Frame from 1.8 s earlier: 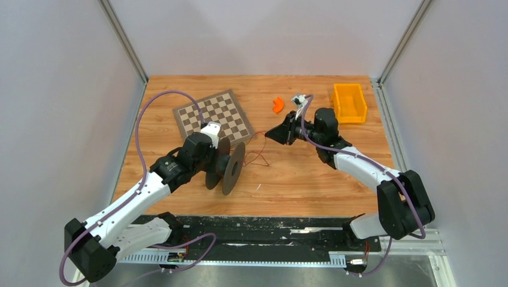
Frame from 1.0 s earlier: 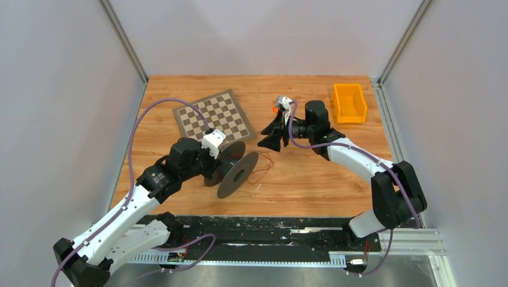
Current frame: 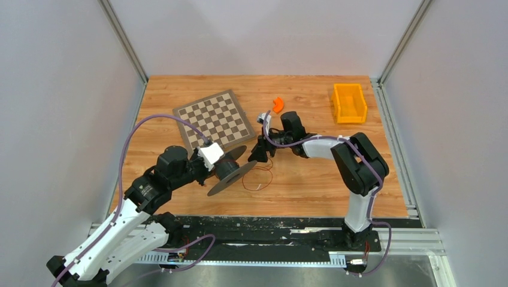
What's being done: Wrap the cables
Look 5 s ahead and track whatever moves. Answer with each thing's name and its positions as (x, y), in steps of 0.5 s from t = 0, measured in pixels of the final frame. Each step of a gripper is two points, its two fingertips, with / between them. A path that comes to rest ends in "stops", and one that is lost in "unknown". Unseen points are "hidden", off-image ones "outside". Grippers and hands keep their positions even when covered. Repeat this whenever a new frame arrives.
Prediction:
dark grey spool: (229, 169) (229, 171) (229, 171) (229, 173) (230, 174) (230, 174) (229, 172) (232, 168) (236, 163) (239, 159) (241, 157)
thin red wire: (257, 176) (257, 177) (257, 178) (257, 174) (256, 178) (255, 176) (257, 164) (261, 153) (261, 150) stops
robot's left gripper: (218, 163)/(218, 163) (219, 165)/(219, 165) (219, 166)/(219, 166) (220, 168)/(220, 168) (221, 169)/(221, 169) (221, 169)/(221, 169) (220, 168)/(220, 168) (218, 159)/(224, 162) (216, 152)/(225, 157) (223, 154)/(227, 157) (228, 154)/(228, 154)
robot's right gripper: (248, 159)/(251, 152) (247, 168)/(248, 161) (249, 170)/(249, 167) (256, 158)/(258, 153) (255, 172)/(257, 166) (253, 173)/(254, 172) (252, 147)/(253, 147) (246, 136)/(246, 136) (243, 131)/(244, 131) (246, 131)/(246, 131) (256, 129)/(257, 129)

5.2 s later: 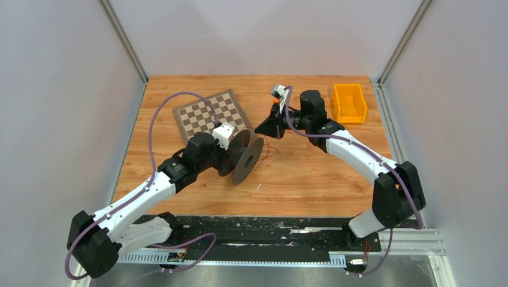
dark grey spool: (241, 156) (241, 155) (241, 155) (241, 156) (239, 158) (237, 158) (230, 155) (224, 152) (221, 151) (219, 145) (215, 130)
thin red wire: (264, 149) (262, 147) (261, 145) (262, 143) (263, 140) (263, 142) (262, 160) (252, 155) (248, 154) (246, 158) (241, 164)
robot's left gripper: (227, 154)/(229, 155) (224, 151)/(232, 155) (223, 152)/(231, 157) (223, 153)/(228, 156) (223, 154)/(228, 156) (226, 154)/(226, 154) (219, 152)/(219, 152) (211, 151)/(211, 151) (206, 150)/(206, 150) (203, 148)/(203, 148) (196, 133)/(196, 133)
robot's right gripper: (255, 131)/(255, 130) (249, 127)/(250, 127) (249, 123)/(249, 122) (254, 122)/(254, 122) (264, 119)/(264, 118) (267, 119)/(267, 119) (268, 132)/(271, 130) (260, 157)/(265, 145) (247, 151)/(254, 142) (244, 151)/(244, 151) (240, 172)/(240, 171)

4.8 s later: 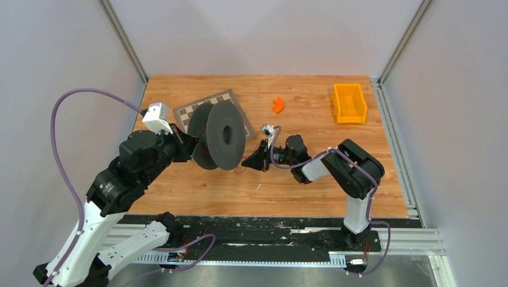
dark grey spool: (216, 136) (213, 121) (220, 139) (226, 148) (229, 156) (232, 162) (231, 165) (227, 177) (220, 168) (222, 164) (224, 163)
thin red wire: (242, 163) (239, 166) (246, 169) (250, 174) (253, 176) (255, 176) (256, 174) (254, 174) (248, 172) (242, 172) (241, 173)
robot's left gripper: (198, 138)/(198, 138) (196, 127)/(196, 127) (204, 140)/(204, 140) (210, 146)/(210, 146) (214, 152)/(214, 152) (220, 159)/(220, 159) (216, 161)/(216, 161) (214, 172)/(214, 172) (206, 159)/(206, 159) stops
robot's right gripper: (241, 163)/(241, 163) (240, 175)/(240, 174) (241, 173)/(243, 170) (253, 163)/(260, 153) (250, 145)/(256, 132) (245, 160)/(247, 138) (250, 151)/(253, 134) (266, 162)/(269, 147) (260, 166)/(261, 150) (240, 170)/(241, 154) (230, 172)/(230, 156)

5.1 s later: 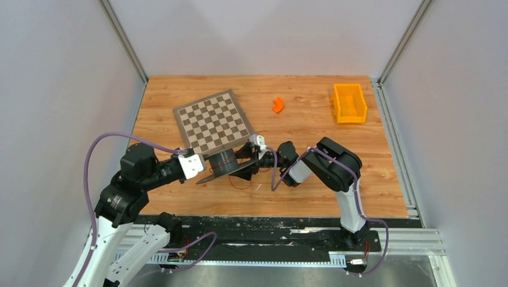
thin red wire: (241, 173) (241, 171) (262, 157) (256, 151) (258, 147) (259, 147) (259, 147) (260, 148) stops
robot's left gripper: (209, 157)/(209, 157) (209, 154)/(209, 154) (215, 161)/(215, 161) (217, 157)/(217, 157) (217, 159)/(220, 160) (215, 157)/(222, 161) (215, 152)/(224, 157) (217, 154)/(224, 158) (216, 161)/(218, 162) stops
robot's right gripper: (228, 172)/(228, 157) (227, 166)/(227, 164) (254, 133)/(254, 133) (240, 135)/(240, 135) (232, 129)/(232, 129) (235, 129)/(235, 129) (235, 128)/(235, 128) (236, 128)/(236, 127) (244, 128)/(245, 128) (246, 129)/(247, 128) (249, 131)/(250, 130)

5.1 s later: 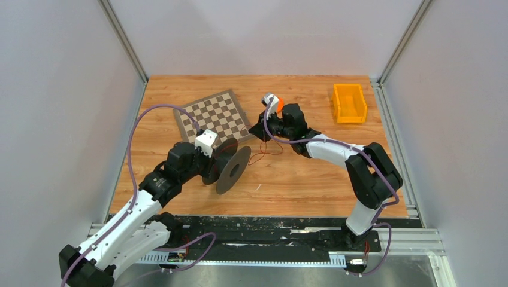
dark grey spool: (227, 166) (227, 165) (228, 163) (228, 163) (227, 163) (225, 159) (222, 145) (217, 137) (208, 132) stops
thin red wire: (263, 151) (262, 152) (262, 155) (262, 155) (263, 156) (261, 158) (254, 163) (247, 164) (238, 168) (233, 168) (230, 165)
robot's left gripper: (215, 159)/(215, 160) (217, 160)/(217, 160) (216, 158)/(220, 160) (217, 158)/(219, 159) (218, 159)/(218, 159) (213, 155)/(213, 155) (207, 145)/(207, 145) (203, 141)/(203, 141) (196, 136)/(196, 136) stops
robot's right gripper: (249, 130)/(249, 130) (247, 133)/(247, 133) (245, 138)/(245, 137) (247, 138)/(247, 138) (249, 138)/(249, 138) (250, 144)/(251, 144) (248, 162)/(249, 161) (240, 166)/(240, 166) (236, 181)/(236, 180) (231, 172)/(231, 171) (228, 176)/(228, 175)

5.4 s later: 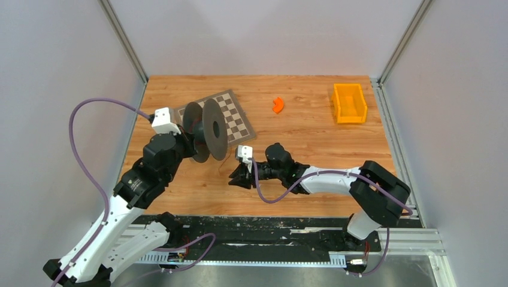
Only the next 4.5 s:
dark grey spool: (205, 130) (204, 124) (203, 122) (193, 110) (203, 120) (214, 150) (217, 153) (215, 144) (212, 132) (204, 122)
thin red wire: (227, 163) (244, 158) (241, 156) (233, 158) (231, 166) (246, 146) (243, 152) (241, 166) (239, 163) (228, 171)
robot's left gripper: (192, 134)/(192, 134) (190, 128)/(190, 128) (189, 127)/(189, 127) (178, 118)/(178, 118) (193, 117)/(193, 117) (205, 151)/(205, 151) (204, 143)/(204, 143) (200, 142)/(200, 142) (198, 134)/(198, 134) (188, 124)/(188, 124)
robot's right gripper: (228, 183)/(229, 178) (238, 176)/(242, 156) (223, 164)/(227, 145) (227, 168)/(227, 168) (213, 166)/(213, 165) (231, 126)/(232, 126) (243, 141)/(243, 141) (237, 151)/(238, 150) (232, 156)/(232, 154) (226, 179)/(227, 178)

